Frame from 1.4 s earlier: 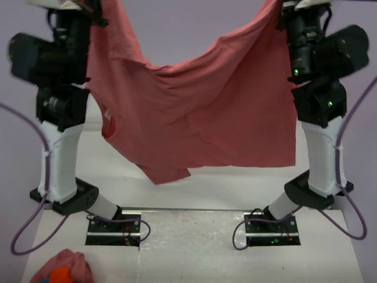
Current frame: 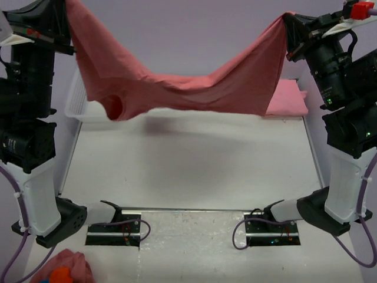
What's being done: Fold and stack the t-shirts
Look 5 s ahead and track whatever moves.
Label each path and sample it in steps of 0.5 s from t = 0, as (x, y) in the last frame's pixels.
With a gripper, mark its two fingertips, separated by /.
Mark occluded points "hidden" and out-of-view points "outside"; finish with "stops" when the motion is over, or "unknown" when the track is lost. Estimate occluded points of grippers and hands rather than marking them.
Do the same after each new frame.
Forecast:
salmon red t-shirt: (177, 83) (176, 91) (176, 100) (195, 108) (200, 113) (185, 115) (171, 118) (179, 126) (182, 132) (184, 135) (185, 134)
robot's left gripper: outside outside (41, 1)/(41, 1) outside (132, 18)/(132, 18) (96, 6)/(96, 6) (149, 137)/(149, 137) (146, 142)/(146, 142) (135, 154)/(135, 154) (133, 162)/(133, 162) (130, 152)/(130, 152)
robot's right gripper: (289, 10)/(289, 10) (261, 30)/(261, 30) (295, 36)/(295, 36) (263, 1)/(263, 1) (249, 16)/(249, 16) (260, 33)/(260, 33) (227, 141)/(227, 141) (250, 147)/(250, 147) (260, 155)/(260, 155) (254, 163)/(254, 163) (256, 158)/(256, 158)

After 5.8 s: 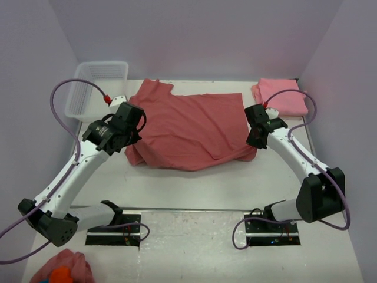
salmon red t-shirt: (188, 129) (187, 122) (185, 115) (186, 120) (188, 142) (191, 161) (197, 152) (200, 138) (199, 137) (200, 140) (202, 144)
robot's left gripper: (132, 136)/(132, 136) (121, 126)/(121, 126) (126, 115)/(126, 115) (80, 60)/(80, 60) (13, 55)/(13, 55) (166, 64)/(166, 64) (156, 88)/(156, 88) (146, 75)/(146, 75) (148, 76)/(148, 76) (156, 91)/(156, 91) (146, 107)/(146, 107)
robot's right gripper: (255, 145)/(255, 145) (256, 142)/(256, 142) (258, 126)/(258, 126) (309, 69)/(309, 69) (371, 72)/(371, 72) (242, 95)/(242, 95) (253, 95)/(253, 95) (260, 76)/(260, 76) (254, 84)/(254, 84) (254, 102)/(254, 102) (261, 103)/(261, 103)

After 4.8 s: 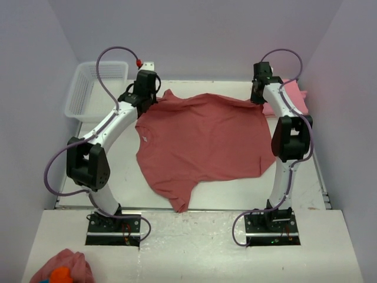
salmon red t-shirt: (201, 141) (202, 146) (203, 150) (203, 150) (203, 150) (203, 150) (203, 150) (202, 150) (196, 148) (189, 147) (188, 147)
robot's left gripper: (149, 97)/(149, 97) (144, 114)/(144, 114) (145, 124)/(145, 124) (144, 132)/(144, 132) (145, 138)/(145, 138) (148, 143)/(149, 143) (153, 123)/(153, 123) (153, 128)/(153, 128) (145, 125)/(145, 125) (138, 122)/(138, 122) (139, 107)/(140, 106)
robot's right gripper: (258, 103)/(258, 103) (263, 107)/(263, 107) (266, 114)/(266, 114) (266, 114)/(266, 114) (263, 119)/(269, 120) (267, 105)/(269, 106) (251, 103)/(251, 103) (253, 98)/(253, 98) (253, 98)/(253, 98) (251, 99)/(251, 99) (249, 115)/(259, 117)

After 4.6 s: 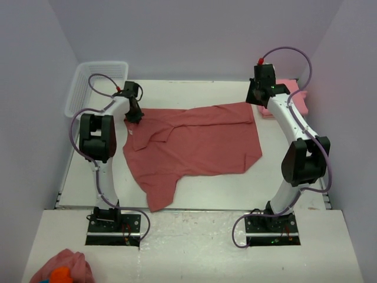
robot's left gripper: (138, 122)/(138, 122) (143, 103)/(144, 103) (147, 126)/(147, 126) (146, 132)/(146, 132) (147, 133)/(147, 133) (149, 133)/(149, 133) (152, 133)/(152, 133) (154, 135)/(154, 135) (154, 135)/(154, 135) (151, 139)/(151, 139) (160, 131)/(160, 131)
robot's right gripper: (251, 100)/(251, 100) (250, 119)/(260, 122) (247, 156)/(253, 158) (245, 156)/(251, 158) (245, 152)/(250, 154) (247, 155)/(252, 157) (249, 157)/(251, 157) (242, 153)/(252, 157) (240, 152)/(249, 155) (230, 127)/(230, 127) (224, 145)/(224, 145)

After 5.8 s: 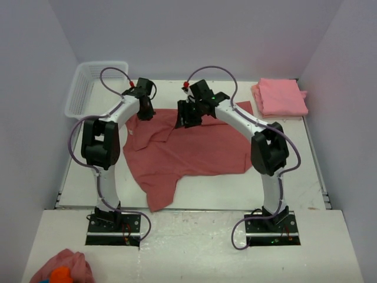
salmon red t-shirt: (188, 147) (188, 147) (188, 147) (182, 152) (180, 153) stops
robot's left gripper: (149, 119)/(149, 119) (143, 122)/(143, 122) (141, 126)/(141, 126) (138, 125)/(138, 125) (135, 127)/(135, 127) (134, 129)/(134, 129) (134, 132)/(134, 132) (130, 129)/(131, 129) (144, 123)/(147, 123) (149, 140)/(156, 139) (152, 145)/(158, 145)
robot's right gripper: (176, 127)/(184, 127) (188, 151)/(188, 151) (196, 166)/(196, 166) (182, 175)/(182, 175) (179, 171)/(182, 170) (147, 147)/(154, 144) (153, 153)/(160, 150) (154, 148)/(162, 144) (203, 111)/(203, 111) (237, 107)/(237, 107) (239, 113)/(239, 113)

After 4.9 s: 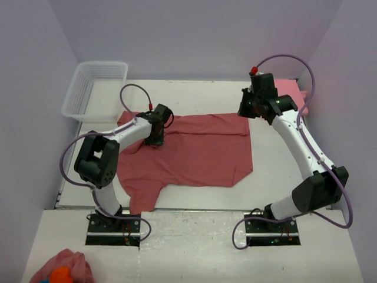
robot's left gripper: (151, 145)/(157, 145) (154, 145)/(160, 145) (157, 144)/(158, 144) (156, 144)/(158, 144) (157, 144)/(157, 144) (161, 141)/(161, 141) (168, 145)/(168, 145) (162, 140)/(163, 140) (154, 120)/(154, 120) (157, 128)/(157, 128) (158, 127)/(158, 127)
robot's right gripper: (239, 112)/(239, 112) (239, 114)/(239, 114) (239, 114)/(239, 114) (239, 115)/(239, 115) (238, 118)/(238, 118) (236, 119)/(236, 119) (236, 119)/(236, 119) (234, 121)/(234, 121) (229, 130)/(229, 130) (235, 155)/(245, 157) (234, 166)/(243, 168)

